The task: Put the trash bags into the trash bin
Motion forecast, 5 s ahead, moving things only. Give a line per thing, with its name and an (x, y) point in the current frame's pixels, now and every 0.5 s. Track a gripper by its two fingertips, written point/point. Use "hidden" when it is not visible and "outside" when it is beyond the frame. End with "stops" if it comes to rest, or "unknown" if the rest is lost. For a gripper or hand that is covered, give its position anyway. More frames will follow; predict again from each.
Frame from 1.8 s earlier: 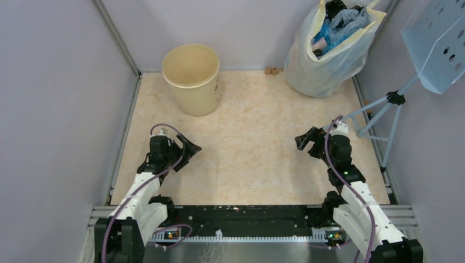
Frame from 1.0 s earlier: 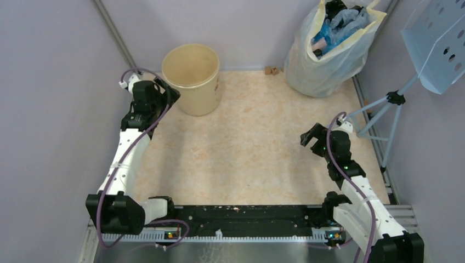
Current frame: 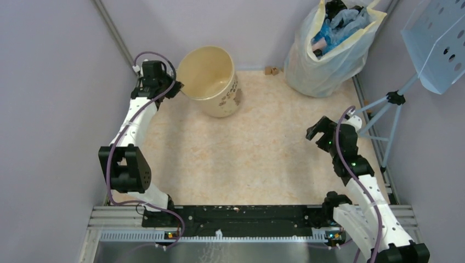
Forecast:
cream plastic trash bin: (209, 80) (228, 100) (239, 110) stops
pink plastic trash bag: (319, 45) (319, 45) (319, 45) (319, 45) (319, 45) hidden hidden (331, 43) (336, 40) (322, 57) (298, 99)
robot's left gripper: (182, 87)/(183, 85) (196, 96)/(198, 96) (212, 99)/(215, 99) (203, 97)/(220, 93) (199, 113)/(216, 114) (197, 116)/(214, 119) (195, 116)/(213, 119) (194, 115)/(212, 117) (194, 113)/(212, 115) (195, 110)/(213, 113) (198, 113)/(215, 113)
robot's right gripper: (309, 129)/(327, 139) (311, 120)/(330, 128) (313, 104)/(332, 108) (318, 73)/(332, 77) (323, 36)/(335, 42) (319, 40)/(329, 48) (323, 48)/(323, 48) (357, 6)/(357, 6) outside outside (307, 63)/(307, 63)

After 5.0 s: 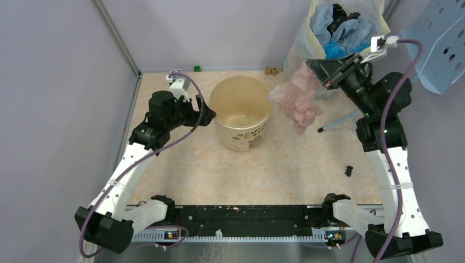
cream plastic trash bin: (241, 112) (239, 114) (234, 95) stops
pink plastic trash bag: (298, 97) (294, 120) (279, 135) (255, 143) (246, 143) (249, 144) (250, 149) (249, 153) (247, 155) (243, 155) (242, 154)
robot's left gripper: (198, 113)/(215, 113) (210, 101)/(211, 101) (207, 79)/(207, 79) (196, 73)/(213, 71) (210, 106)/(222, 113) (220, 138)/(230, 142) (230, 146)/(239, 149) (236, 145)/(245, 147) (239, 151)/(239, 151) (237, 146)/(237, 146) (239, 153)/(239, 153)
robot's right gripper: (308, 59)/(309, 59) (299, 103)/(300, 103) (284, 117)/(285, 117) (255, 123)/(255, 123) (248, 127)/(259, 127) (263, 145)/(273, 143) (255, 147)/(268, 145) (256, 152)/(261, 152) (257, 154)/(258, 154) (262, 152)/(262, 152) (244, 162)/(244, 162)

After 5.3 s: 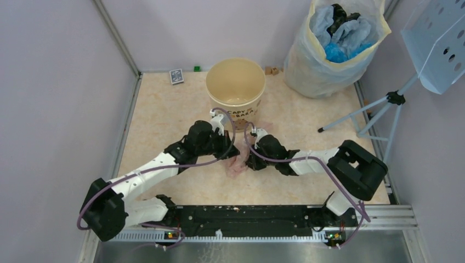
pink plastic trash bag: (242, 152) (240, 149) (238, 147) (238, 148) (238, 148) (240, 151) (241, 155) (242, 156) (248, 157) (253, 156) (253, 154)
robot's left gripper: (239, 152)/(239, 152) (234, 152)/(237, 153) (222, 152)/(229, 153) (219, 148)/(229, 149) (220, 150)/(229, 150) (217, 151)/(227, 151) (217, 153)/(229, 155) (219, 146)/(233, 148) (216, 152)/(227, 153) (214, 149)/(214, 149) (224, 142)/(224, 142)
robot's right gripper: (246, 164)/(246, 164) (248, 156)/(250, 155) (250, 136)/(262, 136) (240, 145)/(245, 145) (248, 145)/(248, 145) (273, 146)/(273, 146) (254, 153)/(268, 153) (261, 158)/(261, 158) (275, 163)/(275, 163) (290, 156)/(290, 156) (277, 147)/(290, 146)

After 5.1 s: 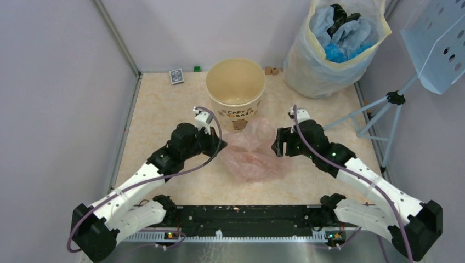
pink plastic trash bag: (254, 153) (257, 161) (259, 164) (262, 166) (264, 167) (266, 166) (267, 166) (267, 166) (267, 163) (263, 158) (254, 155)
robot's left gripper: (226, 144)/(226, 144) (236, 139)/(236, 139) (235, 132)/(235, 132) (223, 126)/(235, 134) (218, 157)/(225, 159) (223, 166)/(233, 169) (229, 164)/(240, 166) (226, 161)/(239, 163) (226, 159)/(226, 159) (218, 149)/(218, 149) (220, 145)/(220, 145)
robot's right gripper: (273, 146)/(287, 143) (252, 143)/(261, 130) (241, 144)/(244, 129) (258, 140)/(258, 140) (271, 140)/(271, 140) (273, 139)/(273, 139) (271, 141)/(271, 141) (273, 140)/(273, 140) (289, 138)/(290, 138) (293, 137)/(299, 137) (264, 141)/(264, 141)

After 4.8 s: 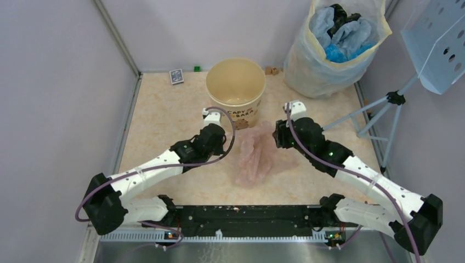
pink plastic trash bag: (256, 154) (249, 157) (255, 153) (261, 146) (254, 146) (245, 146) (239, 147) (234, 149) (232, 151) (231, 153) (235, 152)
robot's left gripper: (221, 144)/(221, 144) (221, 146)/(221, 146) (229, 150)/(229, 150) (245, 127)/(245, 127) (228, 122)/(228, 122) (211, 126)/(211, 126) (199, 131)/(199, 131) (196, 135)/(196, 135) (194, 134)/(194, 134) (192, 137)/(192, 137) (182, 136)/(200, 134)
robot's right gripper: (274, 133)/(283, 130) (257, 152)/(257, 152) (246, 154)/(247, 154) (247, 153)/(247, 153) (249, 147)/(254, 146) (251, 148)/(263, 142) (263, 166)/(279, 160) (253, 170)/(263, 164) (250, 173)/(254, 170) (251, 176)/(251, 175) (249, 151)/(250, 151)

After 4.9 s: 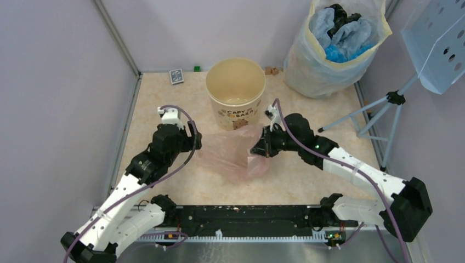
pink plastic trash bag: (235, 153) (238, 150) (238, 151) (238, 151) (245, 147) (255, 143) (254, 144) (251, 149) (247, 152) (250, 153) (261, 143)
robot's left gripper: (181, 136)/(200, 135) (219, 142)/(219, 142) (247, 157)/(247, 157) (245, 161)/(245, 161) (241, 163)/(241, 163) (247, 157)/(247, 157) (243, 164)/(243, 164) (251, 152)/(251, 152) (258, 145)/(258, 145) (268, 149)/(268, 149) (268, 154)/(268, 154)
robot's right gripper: (250, 151)/(250, 151) (250, 150)/(251, 150) (252, 154)/(252, 154) (255, 155)/(255, 155) (261, 134)/(261, 133) (267, 131)/(267, 131) (275, 130)/(275, 130) (267, 132)/(267, 131) (262, 131)/(262, 131) (259, 134)/(260, 134) (266, 116)/(266, 116)

